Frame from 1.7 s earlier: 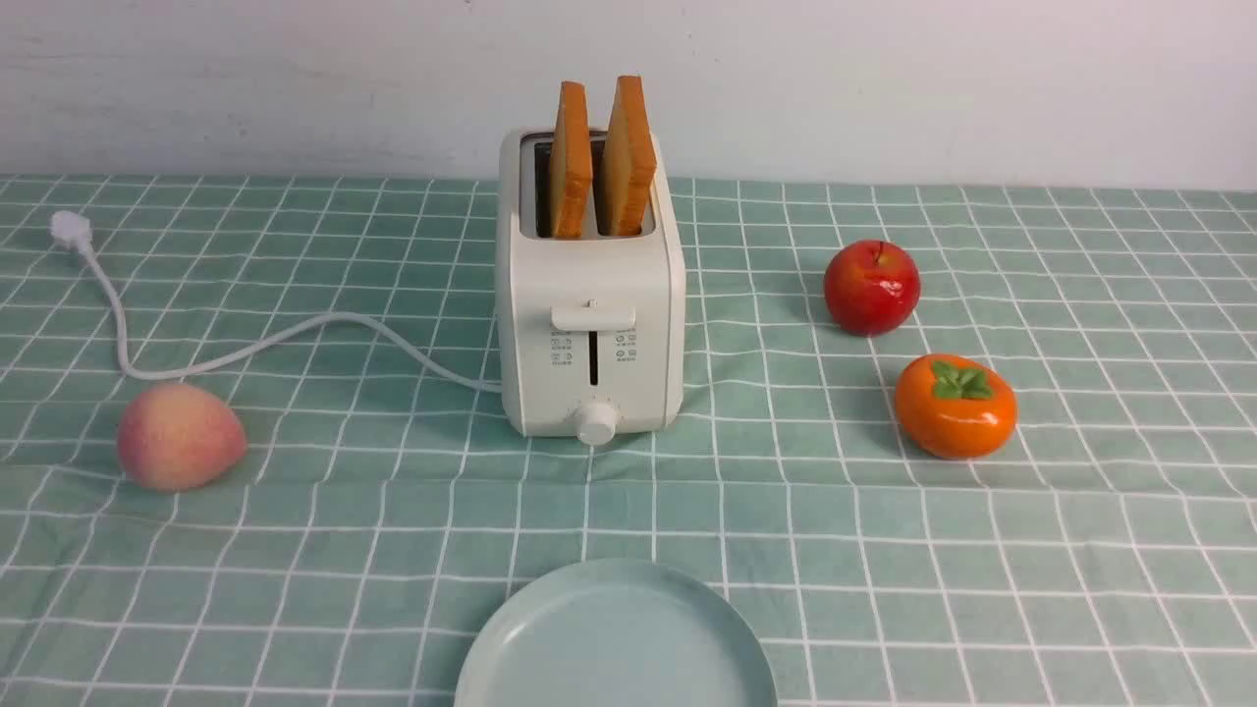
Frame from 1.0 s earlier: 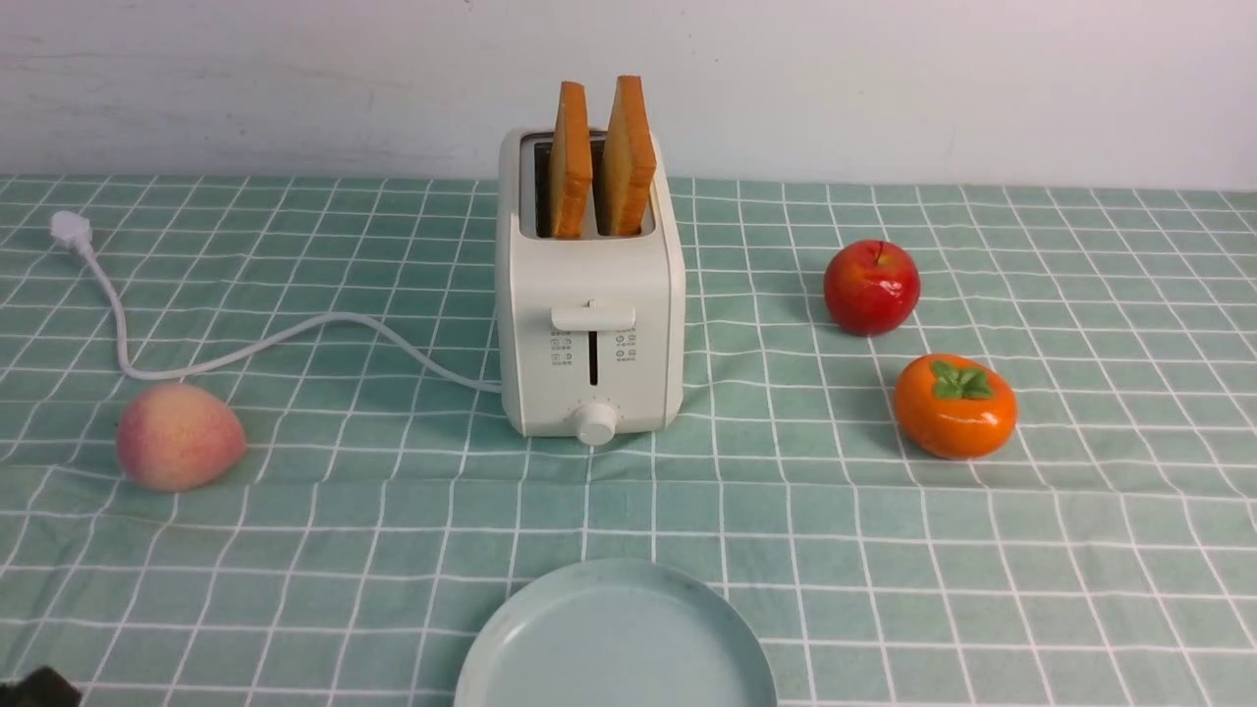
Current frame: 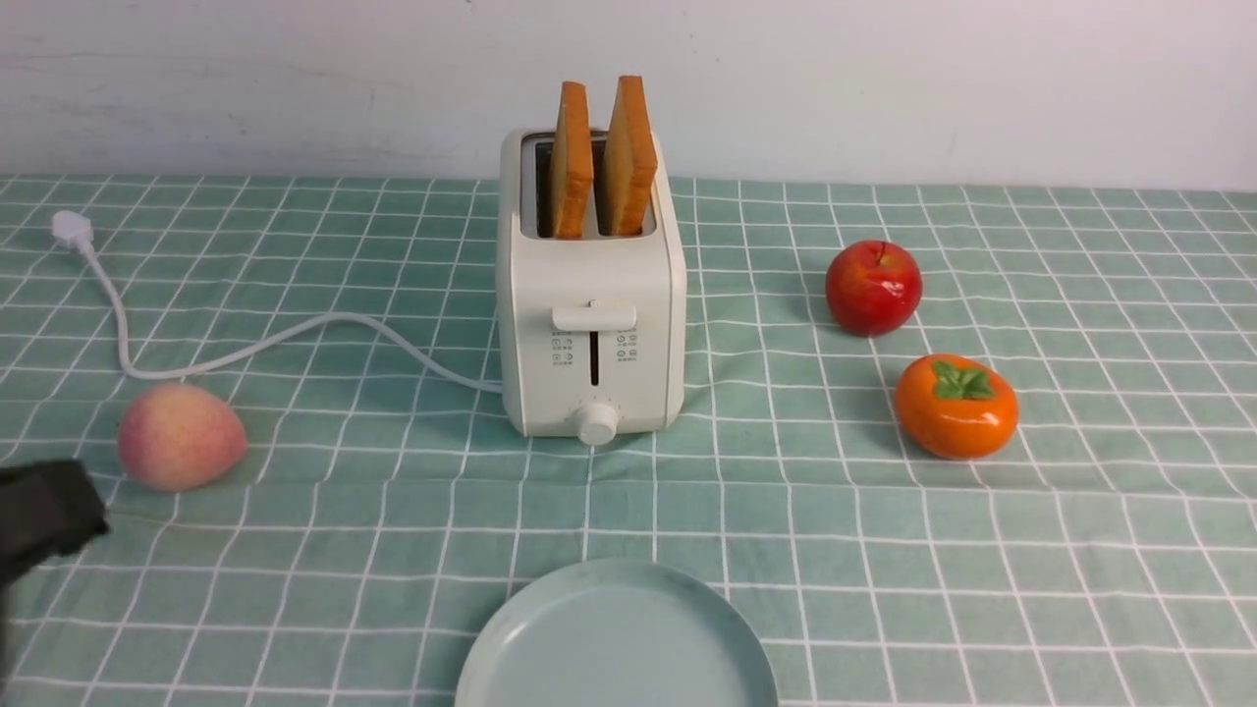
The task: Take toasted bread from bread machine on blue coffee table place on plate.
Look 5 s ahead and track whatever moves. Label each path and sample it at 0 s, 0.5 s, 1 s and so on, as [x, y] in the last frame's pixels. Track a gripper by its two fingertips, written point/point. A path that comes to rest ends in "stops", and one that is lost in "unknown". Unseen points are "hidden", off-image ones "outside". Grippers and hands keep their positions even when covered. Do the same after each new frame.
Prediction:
toast slice: [570, 169] [570, 169] [570, 169] [555, 167] [542, 320] [536, 579] [623, 660] [609, 689] stops
toast slice: [626, 165] [626, 165] [626, 165] [626, 165] [626, 165] [626, 165] [626, 165] [626, 165] [626, 165] [631, 152] [644, 119]
robot's left gripper: [61, 488]/[61, 488] [386, 320]/[386, 320] [530, 160]/[548, 157] [540, 186]/[604, 176] [456, 65]/[477, 63] [483, 547]/[504, 543] [560, 683]/[601, 668] [390, 616]/[428, 616] [242, 508]/[243, 508] [122, 652]/[122, 652] outside
robot's right gripper: outside outside outside outside outside outside outside [1232, 448]/outside [873, 165]/[919, 166] [631, 129]/[700, 127] [647, 134]/[658, 133]

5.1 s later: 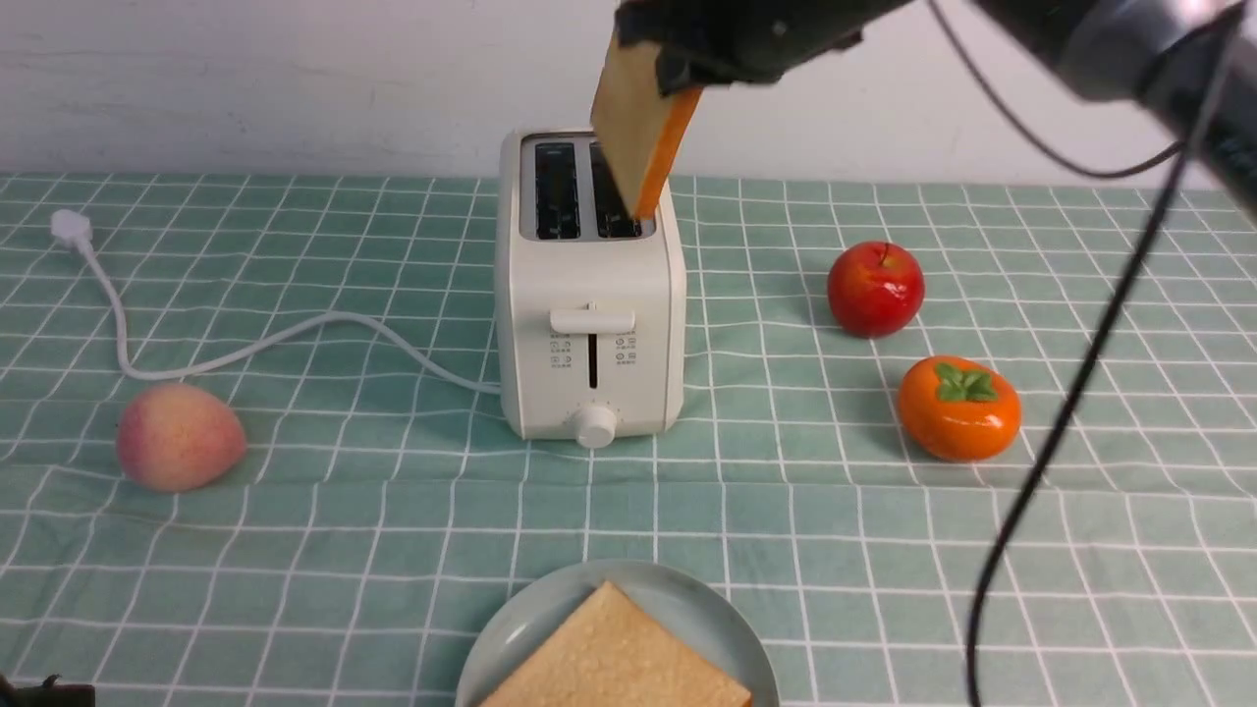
toast slice: [646, 112] [860, 65] [638, 626] [672, 656] [681, 667] stops
robot's left gripper: outside outside [58, 699]/[59, 699] outside outside [62, 675]/[62, 675] [70, 615]/[70, 615] [70, 604]/[70, 604] [84, 674]/[84, 674] outside outside
robot's right gripper: [670, 65]/[683, 64] outside [695, 569]/[706, 568] [664, 633]/[707, 629] [737, 441]/[788, 424] outside outside outside stops

